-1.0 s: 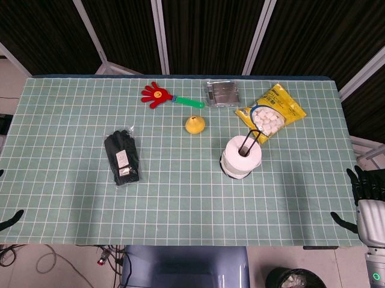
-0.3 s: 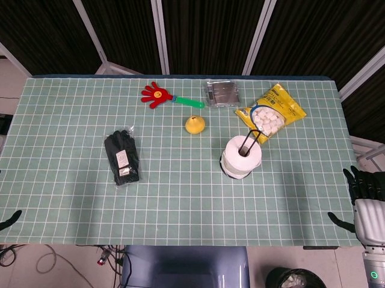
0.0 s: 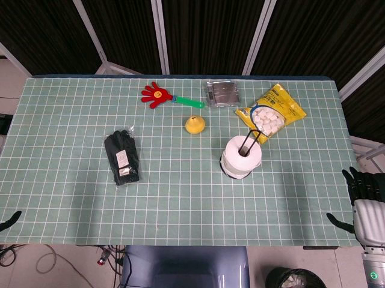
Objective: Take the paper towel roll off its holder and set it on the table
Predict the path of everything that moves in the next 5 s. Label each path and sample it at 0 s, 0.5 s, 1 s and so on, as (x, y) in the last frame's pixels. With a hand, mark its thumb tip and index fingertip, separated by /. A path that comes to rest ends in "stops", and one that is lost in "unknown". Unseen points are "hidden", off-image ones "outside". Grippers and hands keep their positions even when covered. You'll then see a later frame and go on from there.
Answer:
white paper towel roll: (241, 157) (241, 157) (241, 157) (241, 157) (241, 157) (240, 155) (239, 154) (239, 152) (253, 140) (294, 106) (333, 103)
black wire roll holder: (241, 154) (241, 154) (241, 154) (241, 154) (241, 154) (241, 154) (239, 153) (238, 152) (242, 152) (248, 145) (248, 145)
right robot hand: (327, 214)/(343, 170) (303, 209)/(326, 167) (269, 188)/(289, 156) (253, 182)/(276, 151) (242, 176)/(266, 146) (235, 169)/(256, 139) (233, 166)/(252, 136) (232, 164)/(252, 134) (246, 154)/(269, 123) (282, 125)/(315, 86) (318, 125)/(358, 79)

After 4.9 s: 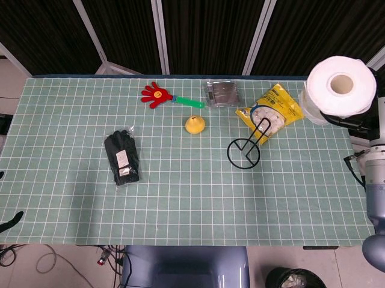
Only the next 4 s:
white paper towel roll: (337, 90) (316, 153) (266, 188) (240, 181) (236, 181) (232, 184) stops
right robot hand: (321, 113)/(364, 66) (307, 172)/(335, 133) (263, 205)/(279, 168) (236, 198)/(251, 163) (233, 197)/(246, 162) (228, 200)/(240, 161) (269, 197)/(285, 153) (305, 202)/(320, 157) (322, 212)/(332, 169)

